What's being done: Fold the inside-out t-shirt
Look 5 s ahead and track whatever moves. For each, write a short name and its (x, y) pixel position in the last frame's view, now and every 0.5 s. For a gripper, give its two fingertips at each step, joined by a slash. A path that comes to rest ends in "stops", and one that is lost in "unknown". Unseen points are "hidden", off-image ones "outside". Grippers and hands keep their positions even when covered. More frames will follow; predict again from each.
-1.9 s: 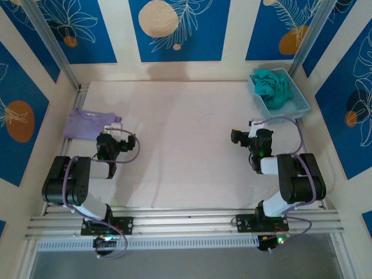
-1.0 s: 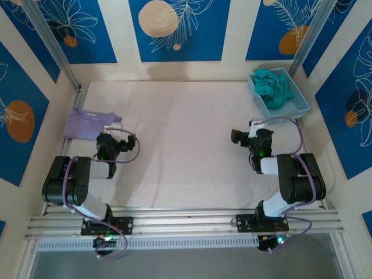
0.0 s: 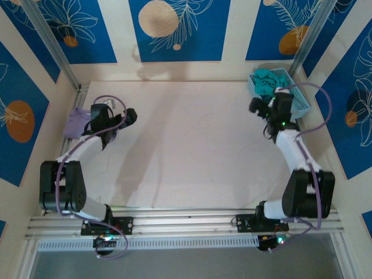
teal t-shirt: (271, 88) (271, 88) (271, 82) (272, 71) (215, 95) (175, 133) (170, 139) (182, 123) (185, 120) (185, 134) (185, 138)
robot's left gripper: (118, 121)/(134, 113) (134, 122)/(149, 116) (135, 121)/(150, 115) (138, 117)/(152, 112) (125, 116)/(142, 111) (115, 130)/(133, 125) (153, 136)/(164, 135) (156, 109)/(156, 109) (101, 74)/(101, 74) (132, 108)/(132, 108) (129, 124)/(142, 121)
robot's right gripper: (255, 102)/(275, 108) (273, 89)/(287, 99) (269, 88)/(270, 89) (281, 56)/(281, 57) (212, 73)/(212, 73) (185, 133)/(201, 131) (191, 162)/(201, 160) (214, 119)/(214, 119) (271, 75)/(271, 75) (245, 104)/(248, 105) (209, 145)/(219, 145)

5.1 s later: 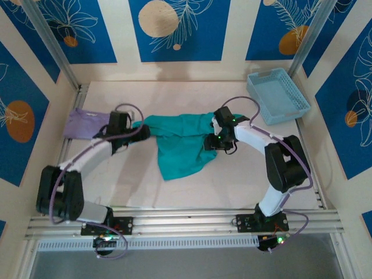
teal t-shirt: (185, 138) (184, 137) (195, 113) (185, 141) (185, 146) (183, 112) (186, 112) (187, 67) (185, 123) (185, 134) (185, 134)
robot's left gripper: (132, 134)/(147, 131) (166, 163)/(166, 163) (145, 85)/(145, 85) (154, 95)/(154, 95) (160, 115)/(160, 115) (130, 80)/(130, 80) (139, 75)/(139, 75) (137, 46)/(137, 46) (152, 168)/(155, 167) (157, 164)/(168, 165) (189, 173)/(195, 183)
robot's right gripper: (208, 148)/(217, 148) (209, 141)/(209, 141) (224, 79)/(224, 79) (217, 93)/(217, 93) (213, 108)/(213, 108) (228, 77)/(228, 77) (225, 80)/(225, 80) (230, 40)/(230, 40) (225, 150)/(228, 151) (221, 151)/(229, 153) (217, 166)/(223, 168)

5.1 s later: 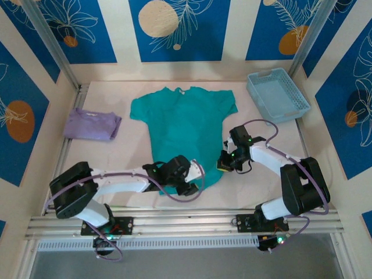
teal t-shirt: (185, 134) (185, 134) (185, 134) (185, 133) (185, 130) (186, 131) (186, 131) (185, 131) (176, 128) (176, 127) (175, 125)
robot's left gripper: (192, 176)/(197, 187) (202, 179)/(204, 190) (205, 184)/(205, 184) (203, 173)/(203, 173) (193, 148)/(193, 148) (188, 140)/(188, 140) (190, 136)/(190, 136) (200, 120)/(200, 120) (194, 99)/(194, 99) (191, 99)/(191, 99) (194, 102)/(194, 102)
robot's right gripper: (219, 168)/(219, 168) (217, 154)/(217, 154) (224, 152)/(225, 153) (218, 160)/(225, 162) (200, 169)/(210, 164) (185, 168)/(193, 161) (180, 148)/(189, 140) (177, 141)/(190, 134) (180, 144)/(194, 138) (180, 142)/(194, 137) (176, 131)/(190, 127)

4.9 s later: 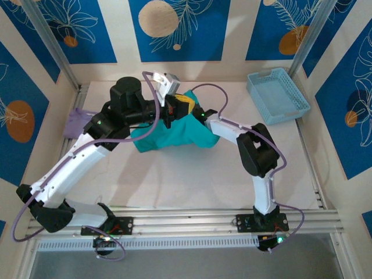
teal t-shirt: (176, 124) (169, 126) (179, 139) (182, 128) (189, 129) (193, 132) (193, 131) (192, 139) (194, 142) (198, 143) (201, 143)
robot's left gripper: (194, 103)/(194, 103) (186, 93)/(186, 93) (140, 90)/(140, 90) (153, 109)/(153, 109) (143, 127)/(143, 127) (165, 125)/(176, 130) (174, 119)/(174, 119) (153, 122)/(161, 121) (175, 133)/(184, 137) (186, 135)/(186, 135) (165, 146)/(172, 147)
robot's right gripper: (178, 132)/(192, 128) (184, 135)/(186, 134) (189, 135)/(189, 135) (180, 117)/(180, 117) (190, 107)/(190, 106) (191, 117)/(191, 117) (196, 115)/(196, 115) (201, 120)/(201, 120) (200, 119)/(201, 119) (208, 108)/(208, 108) (208, 115)/(208, 115)

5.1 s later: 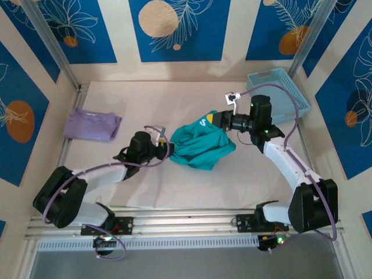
teal t-shirt: (202, 144) (201, 144) (198, 137) (185, 144) (185, 144) (185, 142) (185, 135) (189, 140) (193, 138) stops
robot's left gripper: (164, 141)/(173, 144) (181, 125)/(190, 131) (182, 112)/(182, 112) (183, 117)/(183, 117) (183, 118)/(183, 118) (175, 112)/(175, 112) (154, 104)/(163, 106) (167, 133)/(176, 136) (156, 147)/(157, 147) (160, 138)/(168, 141) (177, 142)/(177, 142)
robot's right gripper: (207, 117)/(207, 117) (206, 119)/(206, 119) (214, 121)/(214, 121) (208, 134)/(217, 130) (189, 142)/(196, 137) (189, 131)/(189, 131) (192, 118)/(192, 118) (194, 119)/(194, 119) (205, 109)/(205, 109) (204, 115)/(204, 115) (205, 114)/(205, 114)

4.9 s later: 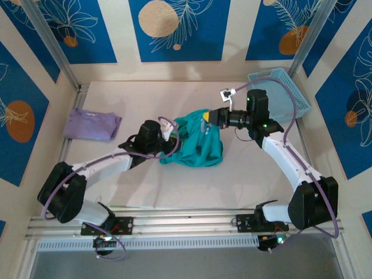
teal t-shirt: (194, 140) (196, 139) (194, 142) (191, 137) (227, 110) (203, 148) (201, 151) stops
robot's left gripper: (179, 140)/(182, 142) (155, 142)/(155, 142) (156, 151)/(156, 151) (162, 106)/(162, 106) (183, 82)/(183, 82) (138, 145)/(143, 144) (155, 150)/(166, 151) (168, 140)/(168, 140) (170, 141)/(170, 141) (165, 142)/(165, 142) (148, 147)/(158, 150)
robot's right gripper: (204, 115)/(204, 115) (210, 111)/(210, 111) (202, 117)/(202, 117) (209, 112)/(209, 112) (250, 64)/(250, 64) (176, 127)/(181, 126) (184, 158)/(192, 155) (202, 150)/(202, 150) (185, 150)/(194, 143) (191, 142)/(191, 142) (186, 139)/(186, 139)

